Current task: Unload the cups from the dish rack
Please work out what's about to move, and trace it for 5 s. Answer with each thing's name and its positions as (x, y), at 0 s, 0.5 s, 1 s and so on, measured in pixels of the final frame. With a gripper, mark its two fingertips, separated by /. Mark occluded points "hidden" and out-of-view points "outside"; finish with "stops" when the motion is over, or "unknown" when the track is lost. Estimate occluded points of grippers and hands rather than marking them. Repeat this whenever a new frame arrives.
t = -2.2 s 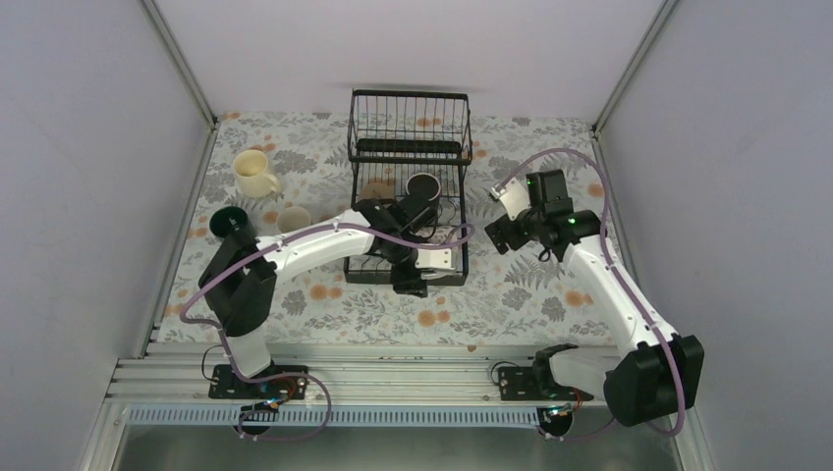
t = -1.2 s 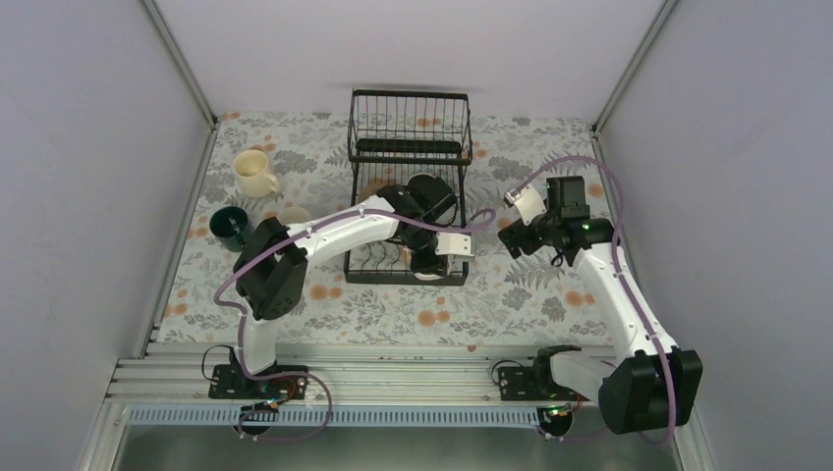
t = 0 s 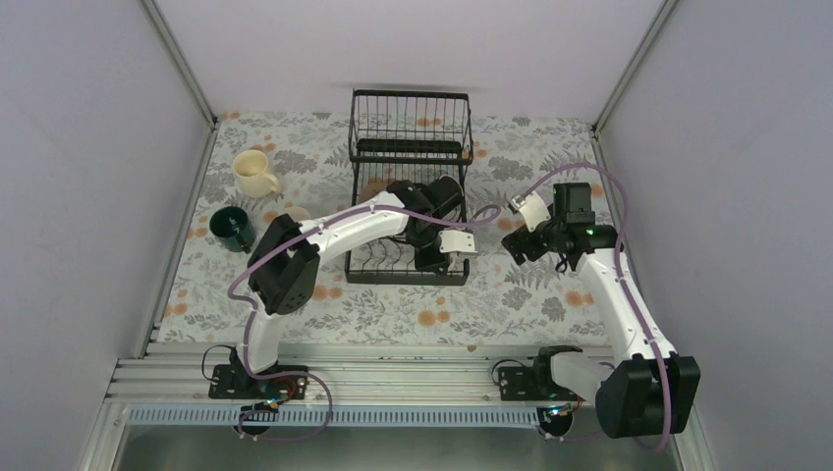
patterned mug with orange interior: hidden hidden (398, 193) (419, 197) (444, 208) (452, 207) stops
robot's left gripper: (444, 271)/(445, 273) (421, 256)/(421, 259) (388, 241)/(387, 244) (392, 212)/(390, 214) (412, 217)/(409, 218) (420, 219)/(417, 220) (414, 221)/(412, 222) stops
robot's right gripper: (503, 243)/(535, 220) (505, 235)/(537, 213) (511, 212)/(542, 182) (517, 207)/(529, 163) (507, 215)/(501, 167) (481, 234)/(472, 208) (479, 239)/(469, 215) (471, 220)/(463, 192) (458, 192)/(458, 166) (454, 200)/(455, 179) (450, 191)/(450, 188)

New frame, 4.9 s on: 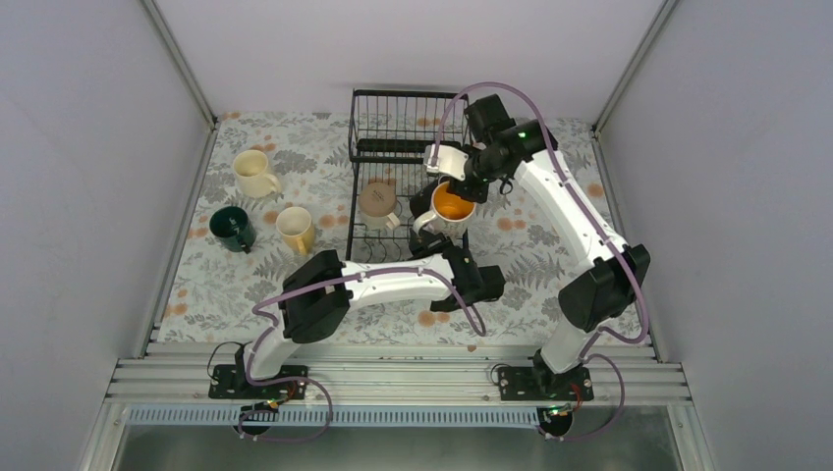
patterned mug with orange interior: (450, 211) (450, 213) (451, 212) (452, 208) hidden (466, 213) (502, 198) (535, 186) (542, 179) (544, 172) (544, 172)
robot's left gripper: (415, 227)/(413, 228) (417, 227)/(412, 230) (428, 218)/(407, 232) (435, 214)/(397, 237) (420, 158)/(392, 197) (389, 120)/(390, 175) (274, 55)/(323, 107) (238, 69)/(290, 93) (263, 98)/(308, 118) (274, 105)/(316, 128) (327, 142)/(360, 175)
robot's right gripper: (450, 191)/(450, 187) (451, 194)/(452, 190) (452, 192)/(453, 188) (454, 185)/(455, 182) (449, 207)/(449, 204) (464, 198)/(465, 195) (519, 179)/(521, 177) (554, 173)/(556, 172) (555, 169)/(558, 168) (550, 159)/(571, 152) (537, 153)/(560, 139)

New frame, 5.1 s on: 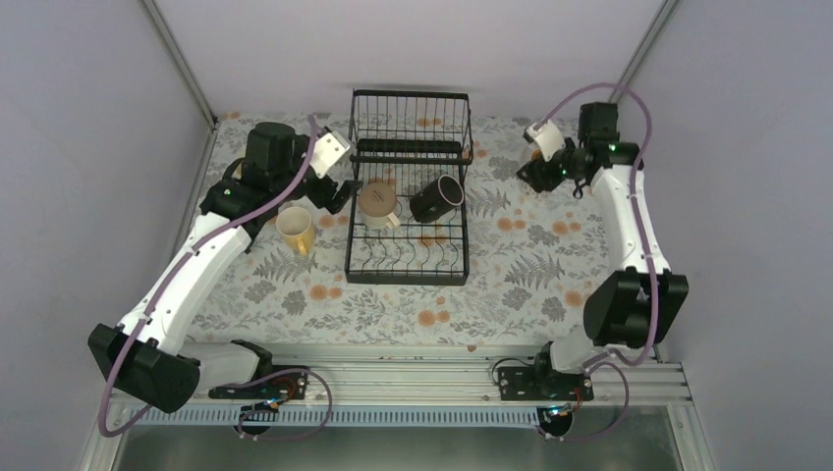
black mug: (437, 199) (437, 199) (437, 199) (437, 199) (437, 199) (439, 203) (456, 229) (488, 197) (496, 158) (488, 141) (491, 116)
robot's left gripper: (330, 150)/(361, 184) (384, 200)/(398, 239) (406, 208)/(423, 242) (420, 204)/(439, 232) (417, 205)/(432, 222) (428, 211)/(430, 215) (445, 251)/(446, 255) (472, 187)/(473, 191) (492, 185)/(493, 187) (494, 147)/(495, 148) (504, 147)/(504, 148)
robot's right gripper: (519, 174)/(539, 158) (501, 219)/(515, 203) (503, 224)/(517, 209) (504, 228)/(518, 214) (503, 228)/(517, 215) (503, 232)/(516, 219) (504, 234)/(519, 220) (519, 218)/(539, 198) (525, 211)/(544, 192) (528, 201)/(547, 184) (517, 183)/(538, 162)

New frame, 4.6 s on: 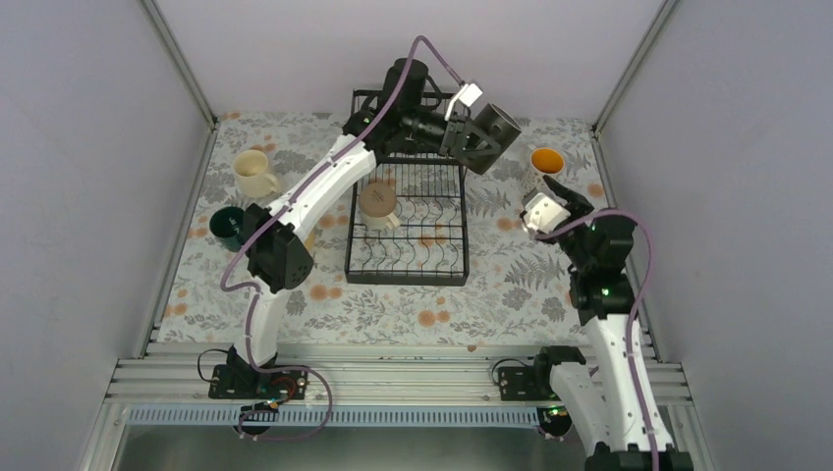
black mug: (488, 138) (491, 110) (481, 81) (494, 95) (493, 97) (492, 98) (491, 104) (490, 108) (493, 105) (510, 92) (522, 133)
robot's left gripper: (498, 148)/(498, 149) (506, 140)/(506, 140) (503, 81)/(504, 82) (519, 86)/(521, 86) (521, 86)/(522, 85) (515, 85)/(516, 84) (516, 87)/(522, 82) (515, 95)/(524, 84) (491, 95)/(499, 82) (470, 97)/(483, 86) (402, 54)/(434, 73)
robot's right gripper: (527, 195)/(545, 177) (514, 183)/(534, 162) (507, 150)/(530, 129) (493, 132)/(514, 117) (506, 121)/(523, 113) (511, 113)/(513, 112) (512, 108)/(515, 107) (513, 112)/(515, 111) (516, 110)/(518, 108) (534, 98)/(537, 97) (551, 119)/(553, 118)

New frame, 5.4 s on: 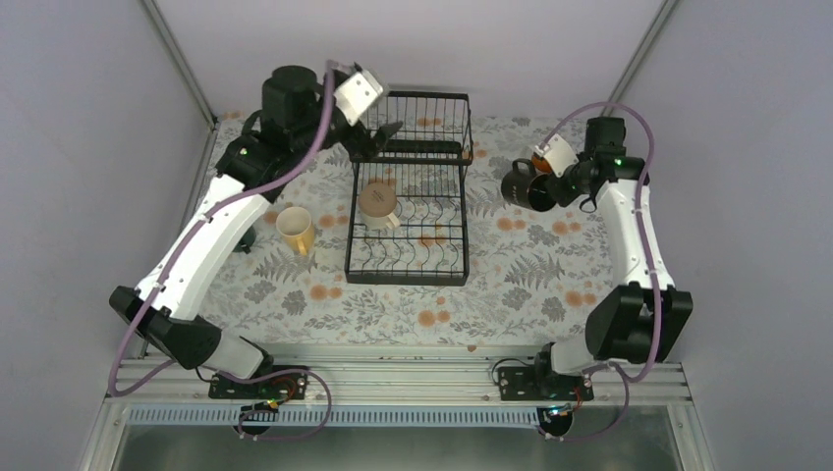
black mug: (530, 187) (551, 222) (554, 232) stops
beige mug: (379, 204) (379, 204) (379, 204) (379, 204) hidden hidden hidden hidden hidden (454, 185) (464, 189)
robot's left gripper: (367, 83)/(401, 125) (369, 164)/(383, 207) (370, 165)/(383, 207) (380, 175)/(388, 217) (396, 197)/(381, 234) (401, 219)/(381, 240) (395, 224)/(385, 232) (397, 222)/(392, 226) (447, 232)/(443, 237) (471, 175)/(469, 183) (479, 171)/(476, 178)
robot's right gripper: (551, 182)/(553, 180) (572, 214)/(574, 213) (572, 225)/(577, 222) (569, 206)/(589, 191) (552, 217)/(568, 199) (545, 219)/(557, 202) (542, 221)/(552, 209) (542, 220)/(551, 209) (532, 222)/(540, 209) (508, 230)/(515, 210) (504, 201)/(512, 178)

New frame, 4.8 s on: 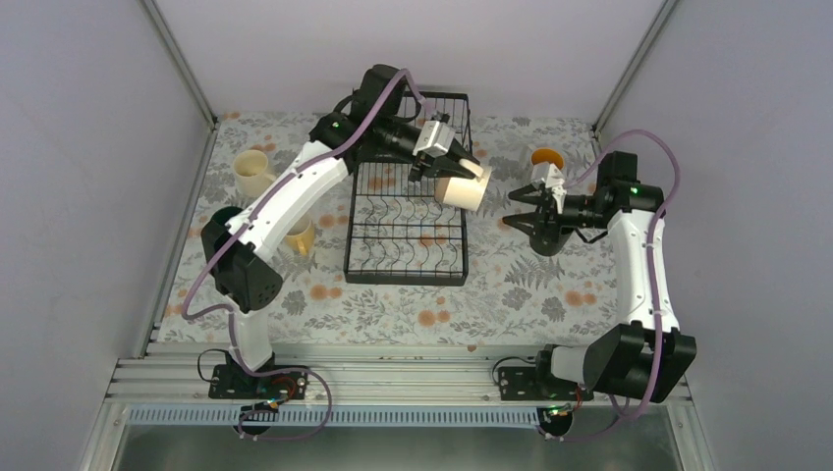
beige mug: (462, 187) (467, 190) (470, 191) (474, 189) (491, 203) (506, 229) (504, 241) (503, 245) stops
robot's left gripper: (477, 166)/(474, 174) (480, 168)/(477, 175) (484, 168)/(481, 175) (482, 157)/(477, 176) (439, 117)/(445, 172) (321, 89)/(353, 127) (232, 73)/(280, 90) (220, 114)/(261, 116) (218, 121)/(260, 126) (219, 170)/(265, 179) (247, 210)/(287, 226)
robot's right gripper: (504, 219)/(510, 196) (493, 189)/(499, 166) (484, 177)/(486, 169) (487, 174)/(488, 171) (509, 188)/(510, 186) (523, 221)/(524, 220) (519, 233)/(520, 231) (517, 239)/(520, 237) (499, 225)/(522, 201) (493, 258)/(521, 222) (498, 271)/(531, 240)

